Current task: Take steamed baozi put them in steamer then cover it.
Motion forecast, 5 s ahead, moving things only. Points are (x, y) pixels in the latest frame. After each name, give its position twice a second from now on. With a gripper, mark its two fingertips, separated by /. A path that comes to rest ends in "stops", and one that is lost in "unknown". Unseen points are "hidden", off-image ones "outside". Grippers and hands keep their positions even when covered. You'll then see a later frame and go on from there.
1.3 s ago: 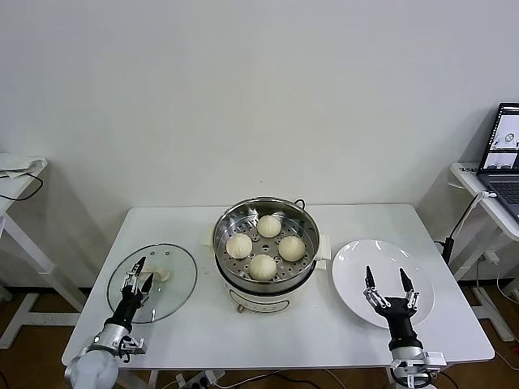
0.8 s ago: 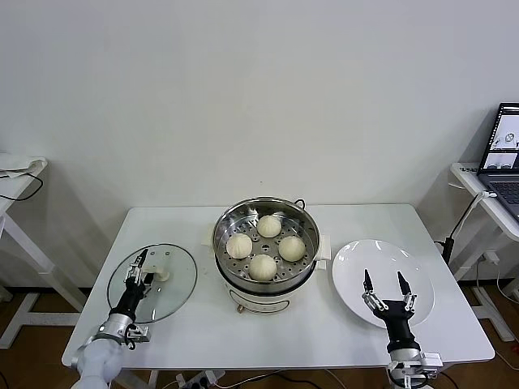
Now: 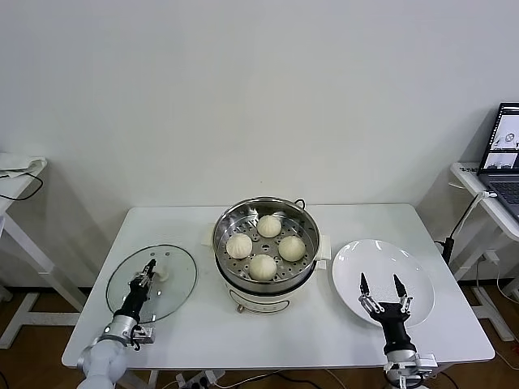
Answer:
glass lid with white handle: (152, 284) (131, 270) (113, 254) (160, 250) (200, 243) (233, 238) (259, 235) (265, 235) stops
robot's left gripper: (154, 255)/(155, 259) (135, 243)/(136, 245) (113, 222)/(114, 224) (158, 213)/(159, 216) (202, 207)/(203, 210) (235, 202)/(236, 205) (263, 199)/(263, 202) (272, 200)/(272, 203) (272, 202)/(272, 205) stops

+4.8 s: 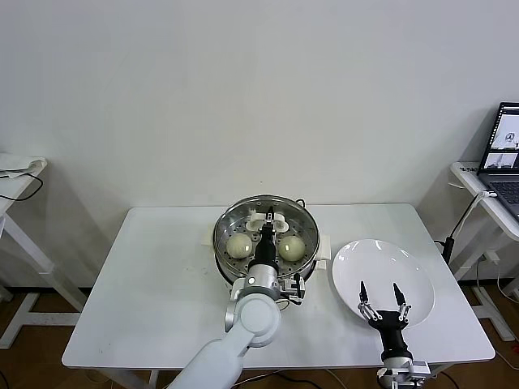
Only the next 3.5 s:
robot's left gripper: (272, 204)/(272, 207) (269, 205)/(269, 209) (271, 207)/(271, 210) (271, 204)/(271, 218) (248, 206)/(253, 229) (173, 206)/(205, 226) (137, 239)/(176, 249) (135, 254)/(174, 262)
robot's right gripper: (396, 283)/(364, 281) (395, 283)/(363, 281) (395, 283)/(363, 281) (394, 282)/(362, 281) (394, 281)/(362, 280) (403, 275)/(370, 274) (407, 264)/(372, 263) (406, 262)/(370, 262)

